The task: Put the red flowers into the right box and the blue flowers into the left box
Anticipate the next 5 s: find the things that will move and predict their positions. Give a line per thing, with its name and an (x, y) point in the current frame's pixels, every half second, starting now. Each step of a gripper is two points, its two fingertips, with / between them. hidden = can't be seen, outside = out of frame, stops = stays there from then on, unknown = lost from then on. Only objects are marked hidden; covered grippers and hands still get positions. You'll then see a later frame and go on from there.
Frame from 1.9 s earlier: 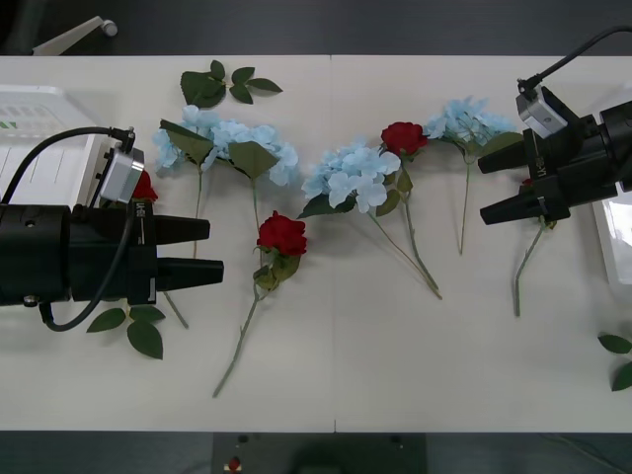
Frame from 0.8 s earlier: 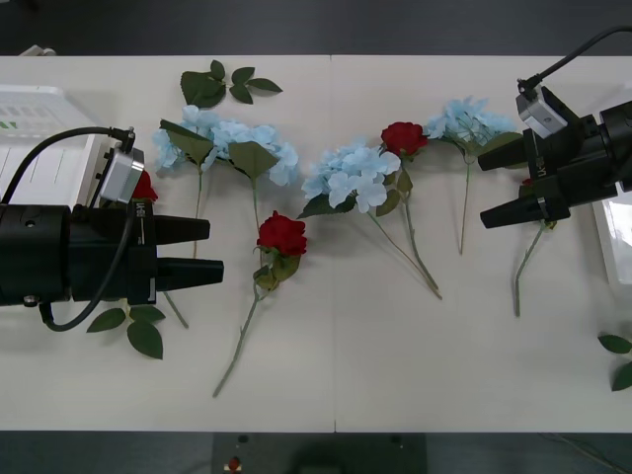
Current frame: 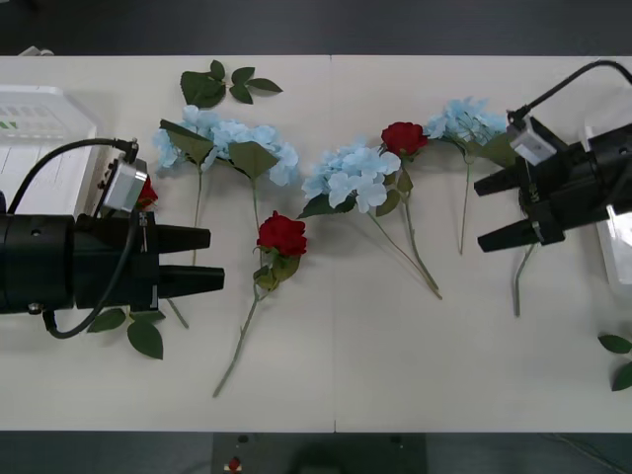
red rose: (135, 219) (135, 219) (135, 219) (135, 219) (136, 219) (140, 218) (147, 215) (127, 148) (155, 115) (239, 134) (297, 134)
red rose: (542, 206) (542, 206) (542, 206) (542, 206) (542, 206) (542, 206) (541, 197) (621, 87) hidden hidden hidden
robot's left gripper: (221, 277)/(210, 242) (167, 226)/(154, 210) (111, 194)/(77, 207) (127, 210)/(86, 225) (157, 207)/(113, 218) (154, 222)/(131, 227) (151, 224)/(151, 224) (131, 158)/(131, 159) (147, 124)/(147, 124) (254, 153)/(254, 153) (321, 152)/(321, 151)
robot's right gripper: (480, 241)/(475, 193) (494, 198)/(516, 174) (528, 183)/(577, 197) (526, 184)/(576, 200) (516, 207)/(565, 222) (524, 218)/(550, 226) (537, 212)/(537, 212) outside outside outside (618, 168)/outside

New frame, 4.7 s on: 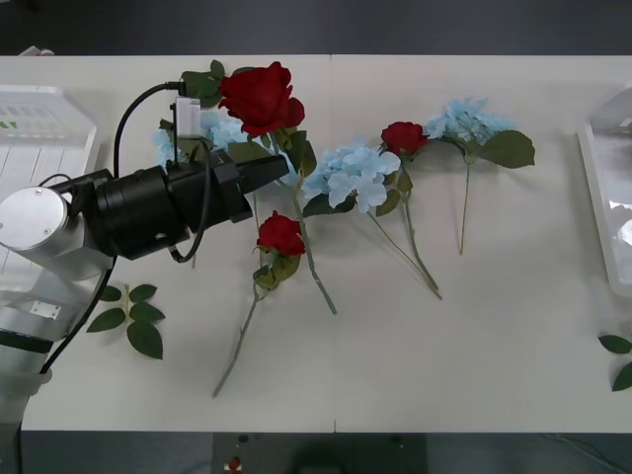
red rose: (278, 146) (310, 126) (342, 107) (373, 87) (368, 87) (366, 87) (383, 88) (450, 91) (573, 98) (625, 111) (623, 132)
robot's left gripper: (287, 162)/(287, 162) (335, 136)/(335, 136) (373, 89)/(373, 89) (377, 90)/(376, 90) (376, 91)/(376, 91) (376, 91)/(376, 91) (356, 112)/(335, 115) (218, 237)/(200, 225) (176, 199)/(136, 195) (212, 181)/(164, 182) (229, 184)/(185, 186)
robot's right gripper: outside (579, 142)/(630, 129) (487, 204)/(510, 186) (404, 208)/(419, 183) (346, 176)/(366, 157) (337, 172)/(343, 167) (341, 168)/(341, 168) (403, 178)/(403, 177) (617, 173)/(618, 173) outside outside

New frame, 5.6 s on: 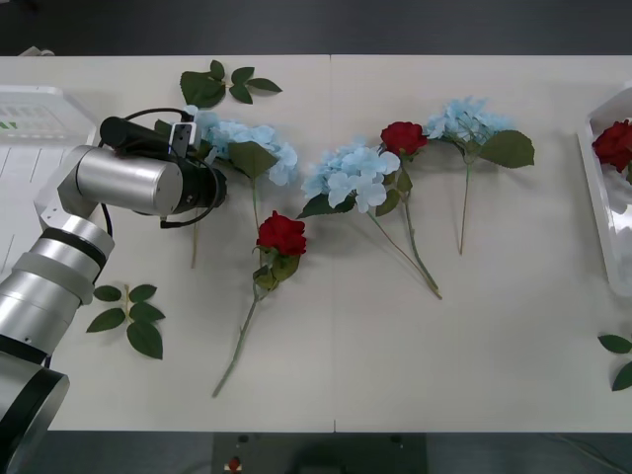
blue hydrangea: (190, 158) (178, 130) (166, 102) hidden hidden (12, 158) (15, 166) stops
blue hydrangea: (473, 147) (473, 147) (473, 147) (473, 147) (473, 147) (464, 151) (480, 96) (413, 69) (322, 53) (277, 56) (265, 52)
robot's left gripper: (223, 189)/(196, 188) (209, 193)/(209, 193) (144, 120)/(144, 120) outside outside outside (5, 211)/outside (81, 179)/(23, 171) (237, 199)/(199, 185) (265, 256)/(237, 227) (303, 202)/(267, 169)
robot's right gripper: outside (522, 176)/(560, 178) (451, 164)/(491, 173) (438, 183)/(480, 190) (450, 181)/(467, 183) (453, 184)/(453, 184) (473, 143)/(473, 144) (443, 87)/(444, 87) (322, 86)/(322, 85) (278, 104)/(278, 104) (264, 100)/(265, 100)

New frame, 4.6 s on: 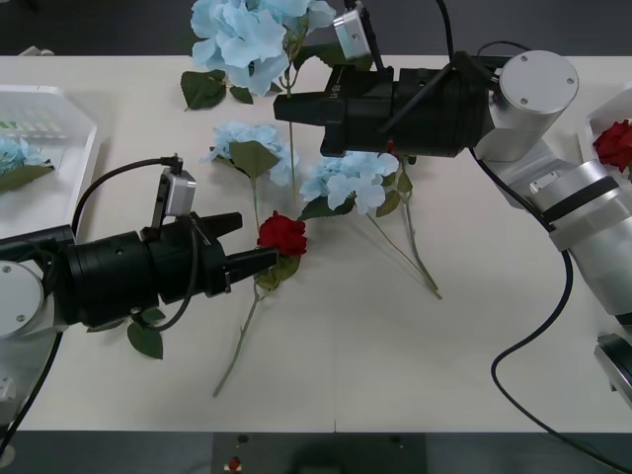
blue hydrangea: (274, 56) (263, 51) (262, 47) (262, 42) (188, 26) (48, 32) hidden hidden hidden hidden hidden
robot's left gripper: (273, 252)/(243, 221) (307, 196)/(271, 165) (303, 171)/(293, 163) (298, 168)/(297, 168) (249, 152)/(249, 152) (57, 154)/(57, 154) outside outside outside outside (92, 209)/(47, 209)
robot's right gripper: (274, 103)/(274, 103) (264, 100)/(265, 100) (265, 96)/(265, 96) (265, 97)/(266, 95) (261, 110)/(281, 80) (363, 157)/(389, 133) (430, 169)/(472, 154) (412, 171)/(456, 155) (392, 182)/(435, 166) (391, 186)/(420, 175) (404, 183)/(408, 181)

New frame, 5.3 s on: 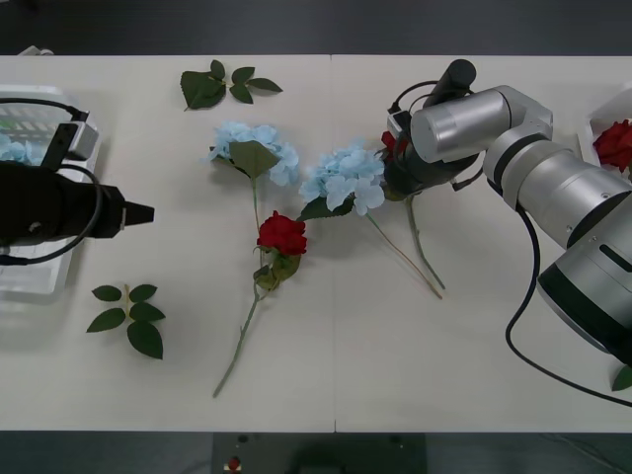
red rose: (406, 182) (515, 131) hidden hidden hidden hidden hidden hidden hidden hidden hidden
blue hydrangea: (254, 171) (254, 171) (254, 171) (253, 171) (227, 155) (133, 79) hidden hidden (8, 168) (13, 177) (16, 181)
robot's left gripper: (147, 214)/(97, 207) (219, 186)/(170, 185) (259, 174)/(211, 174) (276, 195)/(242, 191) (237, 187)/(237, 187) (86, 81)/(85, 81) outside outside outside (16, 210)/outside (42, 163)/(17, 168)
robot's right gripper: (406, 183)/(406, 182) (470, 157)/(470, 157) outside outside outside outside (576, 134)/(615, 105) (460, 174)/(495, 147) (387, 213)/(430, 184) (367, 229)/(408, 203) (358, 239)/(396, 214)

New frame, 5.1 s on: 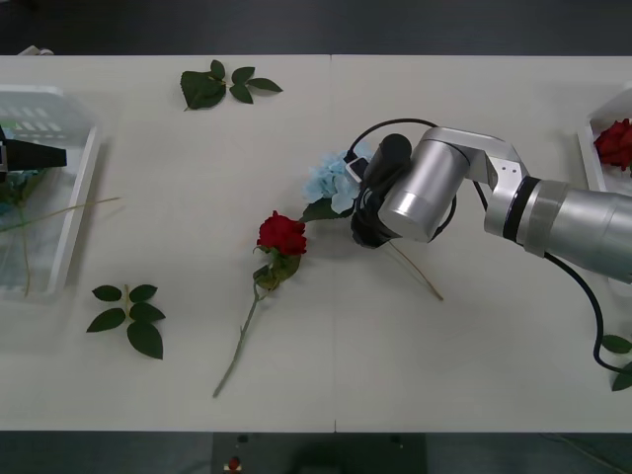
blue hydrangea: (357, 196) (359, 196) (390, 138) (382, 68) (350, 41) (302, 36) (294, 31) (286, 26) (278, 22) (169, 22) (61, 22)
robot's left gripper: (66, 157)/(40, 160) (193, 199)/(159, 193) (218, 242)/(183, 215) (203, 205)/(175, 180) (217, 208)/(205, 180) (300, 212)/(282, 197) (333, 187)/(310, 180) (331, 160)/(325, 158) (321, 157)/(321, 157) (229, 149)/(228, 149) (92, 157)/(92, 157)
robot's right gripper: (359, 236)/(392, 215) (374, 225)/(375, 225) (399, 175)/(400, 175) (405, 112)/(405, 112) (341, 94)/(341, 94) (293, 91)/(293, 91) (267, 73)/(267, 73) (267, 66)/(267, 66) (260, 70)/(267, 66) (293, 85)/(305, 72) (392, 126)/(394, 97)

